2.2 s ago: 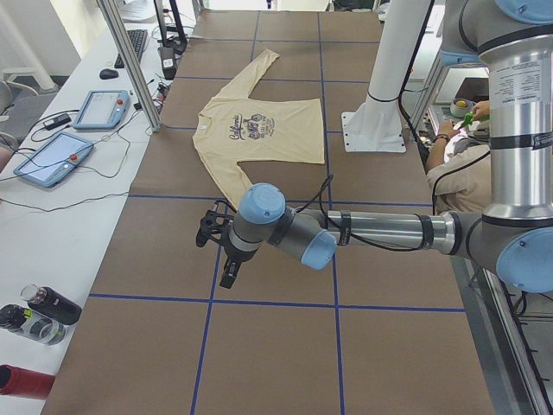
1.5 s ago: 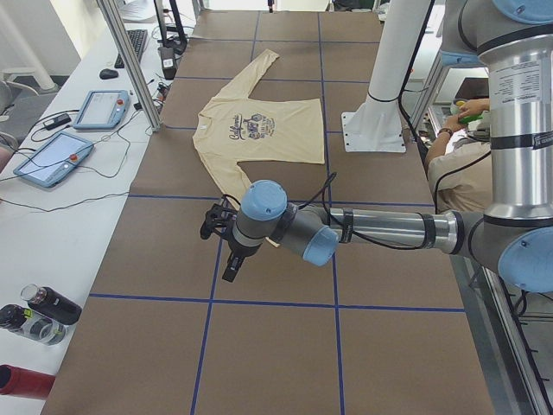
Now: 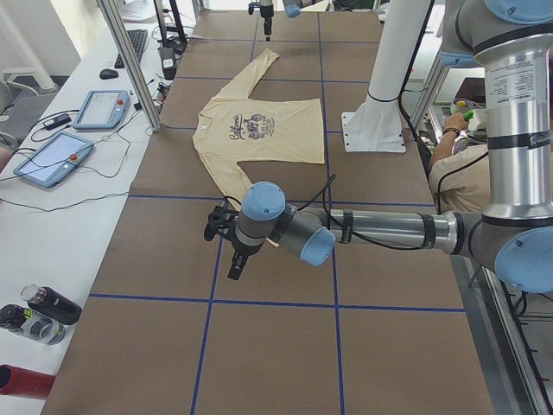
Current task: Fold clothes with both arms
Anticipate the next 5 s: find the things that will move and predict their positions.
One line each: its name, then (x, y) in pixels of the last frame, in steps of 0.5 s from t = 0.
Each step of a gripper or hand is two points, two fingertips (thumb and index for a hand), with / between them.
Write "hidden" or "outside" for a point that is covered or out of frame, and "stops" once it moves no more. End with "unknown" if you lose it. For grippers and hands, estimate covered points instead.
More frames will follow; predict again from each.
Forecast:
hand on the right: outside outside outside outside (464, 113)/(460, 107) (465, 116)/(460, 110) (466, 119)/(461, 113) (468, 120)/(463, 114) stops
robot's right gripper: (269, 40)/(270, 34) (267, 48)/(270, 41) (266, 51)/(268, 44) (267, 51)/(269, 46) (267, 52)/(269, 47) (266, 51)/(266, 51) (266, 48)/(266, 48) (261, 46)/(261, 46) (248, 60)/(248, 60) (235, 73)/(235, 73) (225, 82)/(225, 82)

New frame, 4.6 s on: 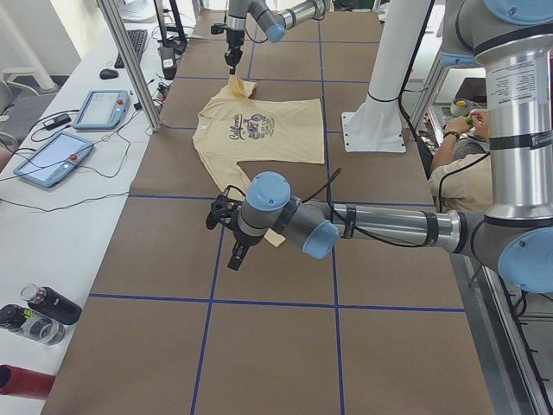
robot's left gripper: (233, 263)/(245, 236) (233, 263)/(245, 236) (233, 263)/(245, 236) (233, 263)/(245, 236) (233, 261)/(245, 234) (233, 261)/(245, 234) (235, 255)/(244, 228) (251, 235)/(256, 209) (269, 238)/(271, 215) (272, 253)/(274, 233) (272, 251)/(274, 233)
robot's right gripper: (232, 74)/(232, 74) (223, 86)/(223, 86) (225, 107)/(225, 107) (226, 125)/(226, 125) (225, 133)/(225, 133) (227, 136)/(228, 136) (223, 130)/(230, 126) (233, 96)/(243, 92) (240, 80)/(249, 76) stops

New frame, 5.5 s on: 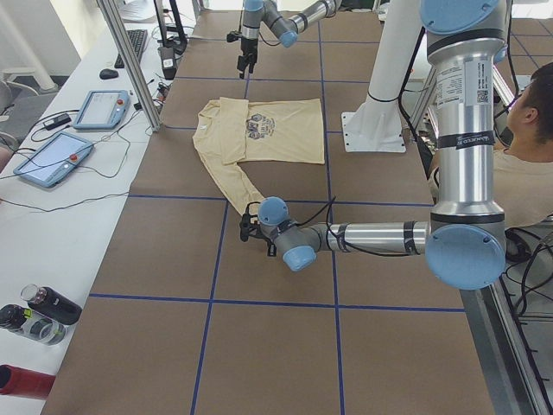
yellow long-sleeve shirt: (255, 141) (255, 141) (255, 141) (255, 141) (255, 140) (254, 138) (254, 135) (255, 133) stops
robot's left gripper: (273, 250)/(274, 235) (274, 248)/(276, 234) (275, 248)/(277, 236) (277, 243)/(277, 243) (278, 219)/(278, 219) (254, 162)/(254, 162) (238, 111)/(238, 111) (239, 81)/(239, 80) (237, 72)/(237, 72) stops
robot's right gripper: (242, 78)/(251, 73) (243, 79)/(251, 74) (243, 79)/(251, 74) (243, 79)/(251, 74) (241, 74)/(250, 69) (243, 67)/(250, 61) (244, 61)/(251, 55) stops

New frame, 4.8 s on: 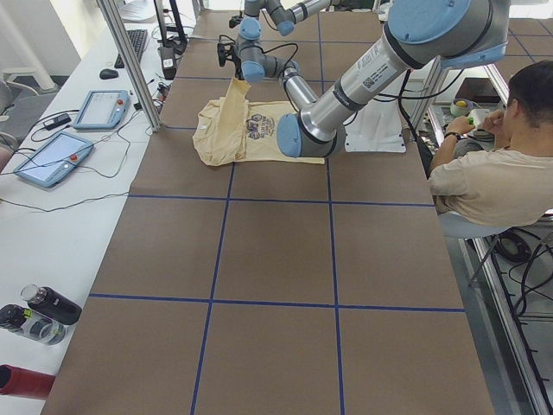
hand on the left: (473, 126)/(468, 118) (465, 119)/(460, 110) (467, 120)/(463, 111) (470, 121)/(467, 113) stops
hand on the right: (481, 128)/(478, 126) (465, 114)/(462, 109) (466, 115)/(464, 109) (470, 117)/(467, 111) (469, 116)/(467, 110) (469, 116)/(466, 110) (468, 118)/(466, 112) (468, 123)/(465, 117) (467, 126)/(464, 121) (468, 129)/(467, 124) (470, 130)/(469, 125)
robot's left gripper: (237, 76)/(237, 76) (238, 76)/(237, 70) (245, 80)/(243, 64) (263, 90)/(262, 72) (271, 94)/(269, 77) (268, 105)/(266, 87) (268, 108)/(265, 91) stops
robot's right gripper: (244, 61)/(251, 54) (244, 61)/(251, 54) (249, 66)/(257, 60) (269, 81)/(278, 76) (287, 89)/(296, 84) (298, 92)/(307, 87) (311, 97)/(320, 91) (315, 99)/(322, 94) (315, 100)/(323, 95) stops

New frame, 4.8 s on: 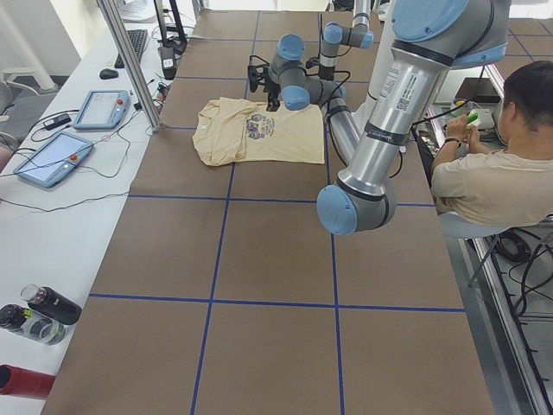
robot's left gripper: (268, 110)/(265, 93) (268, 110)/(266, 93) (269, 114)/(266, 97) (284, 146)/(280, 132) (317, 159)/(310, 148) (325, 164)/(320, 155) (325, 163)/(321, 156) (325, 164)/(321, 157) (325, 164)/(322, 158) (323, 161)/(323, 161) (326, 150)/(326, 150)

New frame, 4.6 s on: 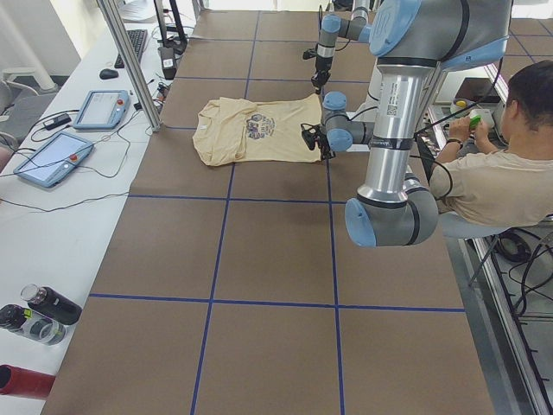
yellow long-sleeve shirt: (257, 131) (257, 131) (257, 131) (257, 131) (250, 131) (244, 130) stops
robot's left gripper: (323, 159)/(323, 159) (329, 147)/(329, 147) (336, 131)/(335, 131) (310, 123)/(310, 123) (280, 126)/(280, 126) (255, 130)/(255, 130) (235, 141)/(235, 141) (225, 151)/(224, 150) (216, 155)/(216, 155) (214, 158)/(214, 158) (214, 159)/(214, 159)
robot's right gripper: (318, 94)/(318, 94) (321, 89)/(321, 89) (327, 80)/(327, 80) (307, 76)/(307, 76) (267, 75)/(267, 75) (239, 73)/(239, 73) (228, 80)/(228, 80) (225, 89)/(225, 89) (225, 94)/(225, 94) (225, 97)/(225, 97) (225, 99)/(225, 99)

